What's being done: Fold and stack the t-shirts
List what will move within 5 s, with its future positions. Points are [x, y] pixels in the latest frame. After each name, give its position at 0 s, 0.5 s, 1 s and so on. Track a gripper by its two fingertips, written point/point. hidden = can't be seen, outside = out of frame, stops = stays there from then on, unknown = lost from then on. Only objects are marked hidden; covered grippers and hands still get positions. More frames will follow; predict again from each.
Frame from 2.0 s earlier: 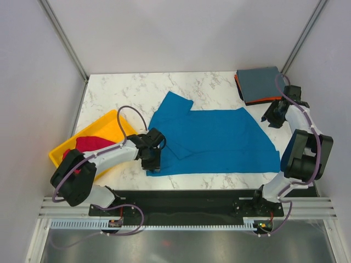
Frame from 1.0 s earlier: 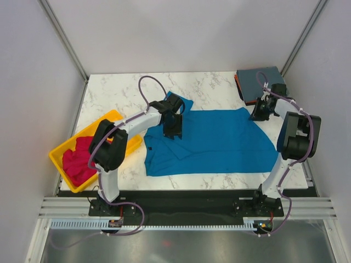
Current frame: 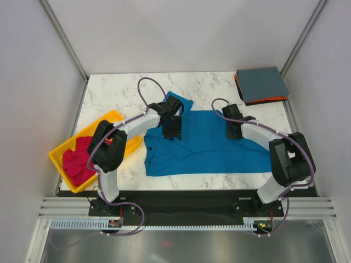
robot's left gripper: [174, 140]/[181, 140] [174, 140]/[181, 140] [173, 141]/[180, 140] [172, 142]/[178, 141] [171, 143]/[178, 143] [171, 143]/[178, 142] [171, 143]/[178, 142] [171, 143]/[177, 142] [171, 141]/[177, 141] [172, 126]/[179, 126] [161, 153]/[166, 153]
robot's right gripper: [233, 137]/[234, 138] [238, 123]/[242, 124] [230, 123]/[235, 123] [228, 125]/[232, 125] [232, 125]/[232, 125] [241, 115]/[241, 115] [254, 107]/[254, 107] [267, 105]/[267, 105] [267, 105]/[268, 105] [259, 108]/[262, 109] [253, 138]/[255, 139]

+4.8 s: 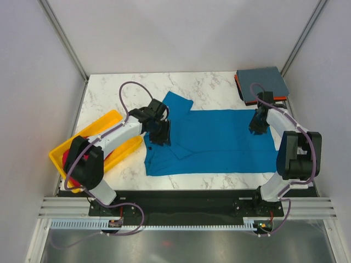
robot's left gripper: [164, 145]/[170, 145] [156, 164]/[161, 164] [149, 168]/[154, 168] [159, 142]/[166, 141] [158, 97]/[165, 97] [160, 96]/[166, 95] [166, 95]/[172, 93] [174, 97]/[174, 97] [176, 90]/[176, 90] [175, 100]/[175, 100] [176, 100]/[176, 100]
robot's right gripper: [252, 133]/[254, 134] [253, 139]/[255, 139] [256, 138]/[258, 138] [251, 131]/[255, 133] [245, 109]/[253, 112] [241, 109]/[249, 113] [240, 106]/[248, 110] [241, 107]/[249, 111] [260, 98]/[266, 103] [262, 108]/[267, 113] [261, 108]/[264, 114]

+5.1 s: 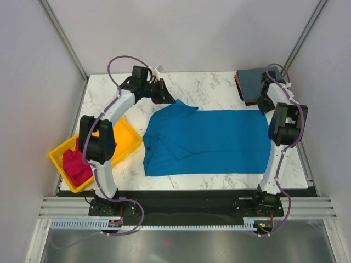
blue t-shirt: [211, 140] [211, 142] [211, 142] [211, 142] [211, 142] [211, 143] [212, 146] [212, 150] stops
robot's left gripper: [176, 102]/[176, 102] [174, 108]/[174, 108] [174, 108]/[174, 108] [174, 108]/[174, 108] [173, 109]/[173, 109] [169, 109]/[169, 109] [164, 122]/[164, 122] [160, 135]/[160, 135] [157, 142]/[157, 142] [153, 141]/[153, 141] [156, 138]/[160, 137]
robot's right gripper: [261, 110]/[264, 115] [263, 111]/[266, 116] [263, 107]/[266, 113] [264, 108]/[266, 113] [266, 111]/[266, 111] [266, 113]/[266, 113] [272, 120]/[272, 120] [275, 132]/[275, 132] [274, 144]/[274, 144] [276, 144]/[276, 144] [276, 137]/[280, 140]

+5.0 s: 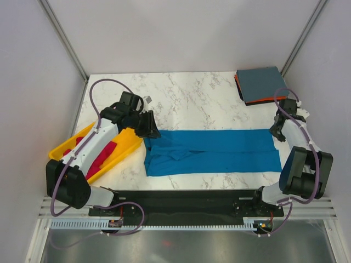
robot's left gripper: [157, 137]/[161, 136] [162, 143]/[166, 142] [155, 145]/[162, 144] [154, 150]/[161, 149] [152, 150]/[159, 149] [150, 151]/[157, 149] [154, 151]/[154, 151] [156, 146]/[156, 146] [152, 153]/[157, 152] stops
robot's right gripper: [276, 136]/[279, 139] [267, 146]/[270, 148] [241, 129]/[246, 132] [188, 158]/[193, 161] [177, 156]/[182, 159] [175, 156]/[179, 159] [176, 156]/[176, 156] [179, 149]/[179, 149] [184, 156]/[184, 156] stops

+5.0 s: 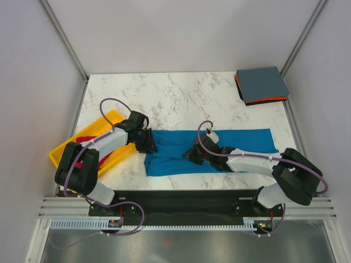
robot's left gripper: [152, 152]/[157, 151] [155, 152]/[155, 152] [155, 149]/[155, 149] [161, 154]/[161, 154] [161, 166]/[161, 166] [163, 172]/[163, 172] [162, 174]/[162, 174] [160, 175]/[163, 174] [158, 177]/[165, 176] [163, 176]/[163, 176] [163, 176]/[163, 176]
robot's right gripper: [184, 155]/[184, 155] [184, 155]/[184, 155] [184, 155]/[184, 155] [187, 154]/[187, 154] [188, 159]/[188, 159] [190, 162]/[190, 162] [191, 164]/[191, 164] stops

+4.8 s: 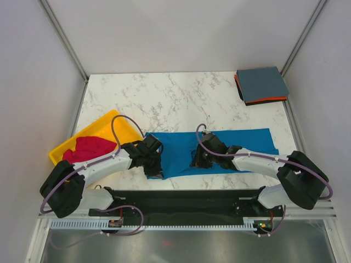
robot's left gripper: [163, 176]/[163, 176] [163, 176]/[163, 176] [163, 175]/[163, 175] [162, 175]/[162, 175] [162, 175]/[162, 175] [162, 175]/[162, 175] [164, 172]/[164, 172] [161, 164]/[161, 164] [158, 162]/[158, 162] [151, 151]/[153, 151] [158, 154]/[159, 153]
robot's right gripper: [191, 166]/[191, 166] [192, 166]/[192, 166] [192, 166]/[194, 166] [191, 167]/[192, 167] [192, 168]/[195, 167] [191, 167]/[193, 167] [189, 165]/[189, 165] [187, 158]/[187, 158] [184, 152]/[184, 152] [180, 144]/[183, 145] [177, 140]/[181, 140]

